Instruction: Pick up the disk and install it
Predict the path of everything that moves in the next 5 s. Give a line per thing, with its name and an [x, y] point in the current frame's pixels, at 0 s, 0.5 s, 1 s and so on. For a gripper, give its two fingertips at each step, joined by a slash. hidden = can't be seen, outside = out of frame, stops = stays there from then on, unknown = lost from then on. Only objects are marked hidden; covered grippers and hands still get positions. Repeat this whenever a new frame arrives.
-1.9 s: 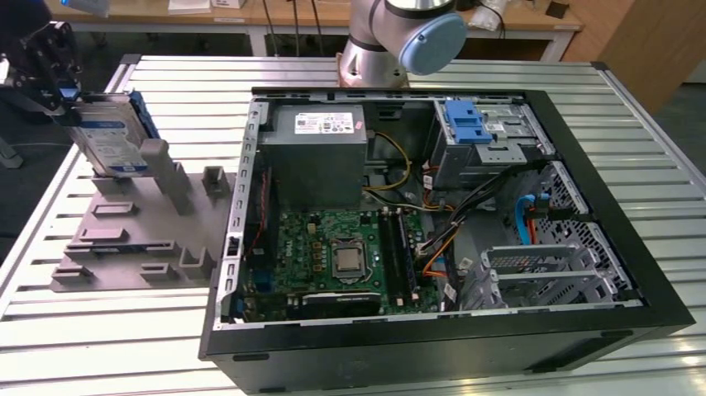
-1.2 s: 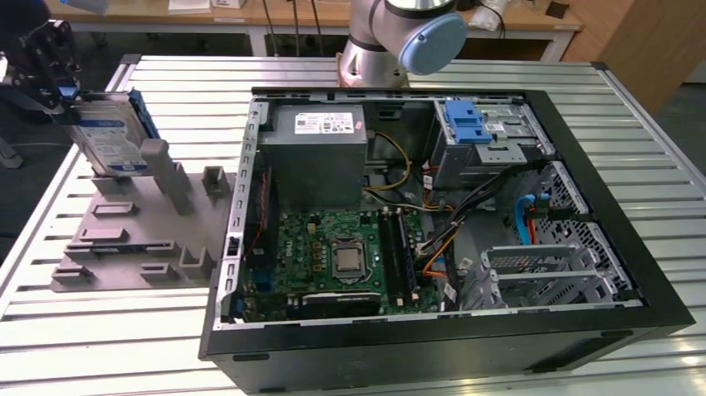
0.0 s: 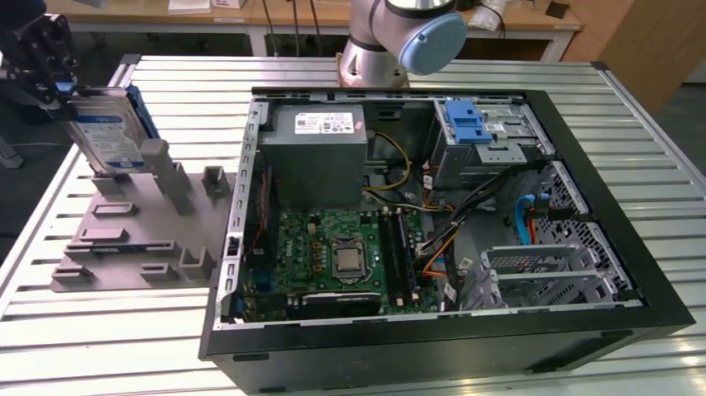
hard disk in blue caddy: [114, 133] [112, 130] [111, 128] [111, 128] [110, 125] [106, 118] [102, 110] [98, 103] [94, 96] [91, 91] [87, 85]
black robot gripper: [66, 116]/[73, 106] [64, 113]/[71, 104] [63, 112]/[69, 102] [62, 111]/[69, 102] [59, 108]/[66, 98] [54, 100]/[61, 90] [48, 93]/[55, 83] [42, 85]/[50, 75] [36, 76]/[43, 66] [32, 71]/[39, 61] [27, 65]/[35, 56]

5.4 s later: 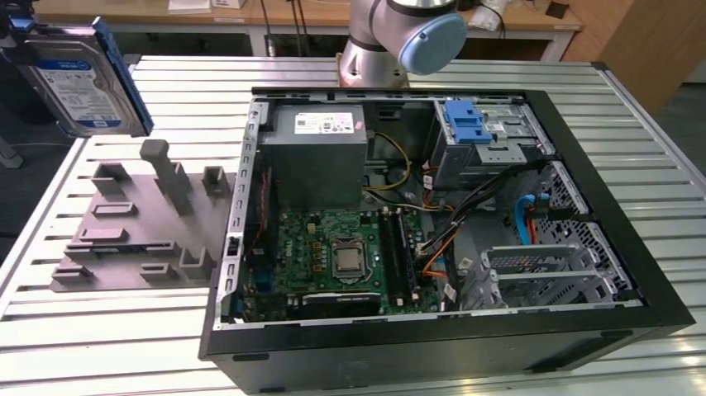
hard disk in blue caddy: [84, 80] [77, 69] [71, 58] [61, 43] [54, 32] [48, 20] [45, 15] [45, 16] [46, 21] [48, 27] [55, 29]
black robot gripper: [23, 61]/[31, 51] [13, 46]/[21, 36] [4, 34]/[12, 24] outside outside outside outside outside outside outside outside

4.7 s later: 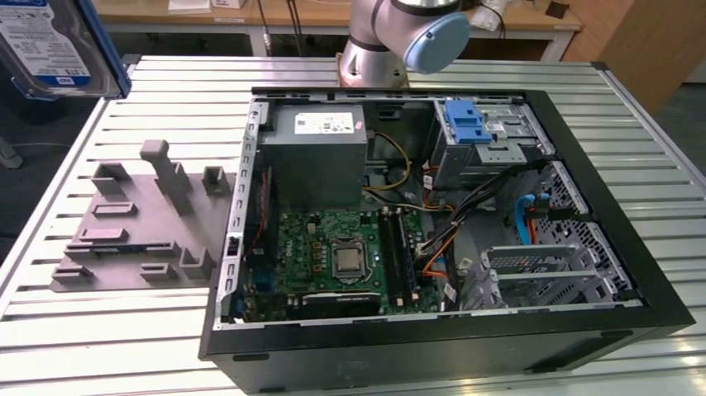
hard disk in blue caddy: [49, 29] [58, 29] [68, 29] [78, 29] [89, 29] [99, 29] [108, 29] [117, 29] [125, 29] [133, 29] [141, 29]

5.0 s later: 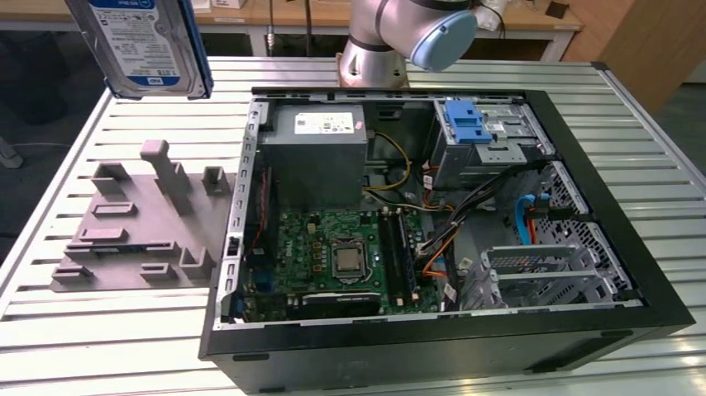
hard disk in blue caddy: [141, 29] [151, 29] [163, 29] [176, 29] [191, 29] [206, 29] [221, 29] [231, 32] [235, 37] [236, 43] [246, 44]
black robot gripper: outside outside outside outside outside outside outside outside [184, 5]/[189, 0] [185, 10]/[190, 3] [197, 12]/[202, 4]

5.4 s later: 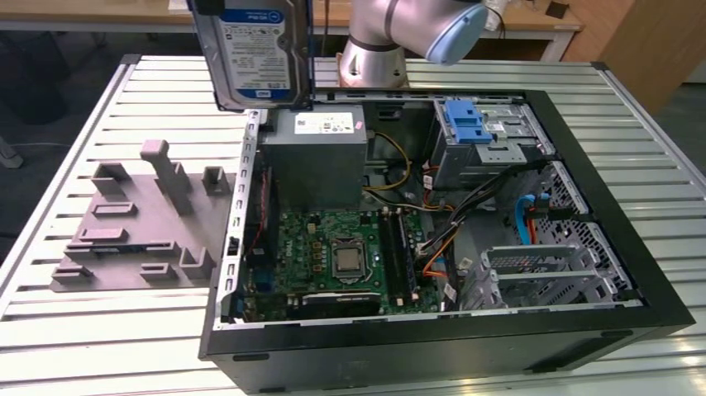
hard disk in blue caddy: [256, 44] [274, 44] [289, 44] [307, 44] [322, 44] [324, 47] [328, 51] [336, 58] [344, 64] [351, 70] [355, 75]
black robot gripper: [210, 12]/[214, 4] [231, 12]/[234, 5] [247, 13]/[250, 5] [268, 14]/[270, 6] [285, 15]/[287, 7] [287, 16]/[289, 9] [291, 20]/[293, 12] [299, 27]/[300, 19] [306, 34]/[307, 25] [313, 41]/[314, 31] [315, 46]/[317, 36]

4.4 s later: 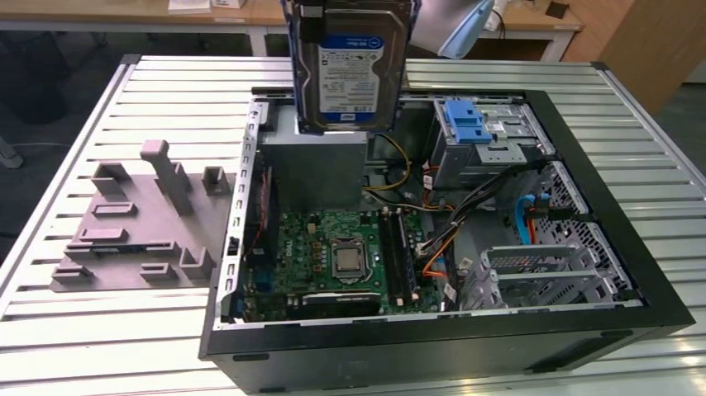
hard disk in blue caddy: [350, 69] [354, 74] [357, 80] [367, 82] [375, 82] [378, 82] [379, 84] [380, 85] [380, 86] [382, 93] [385, 102]
black robot gripper: [312, 40]/[313, 30] [315, 45]/[316, 35] [318, 53]/[319, 43] [331, 56]/[332, 46] [339, 56]/[340, 46] [342, 56]/[343, 46] [343, 57]/[344, 48] [343, 59]/[344, 49] [344, 60]/[345, 50] [346, 67]/[347, 57] [349, 77]/[350, 66]

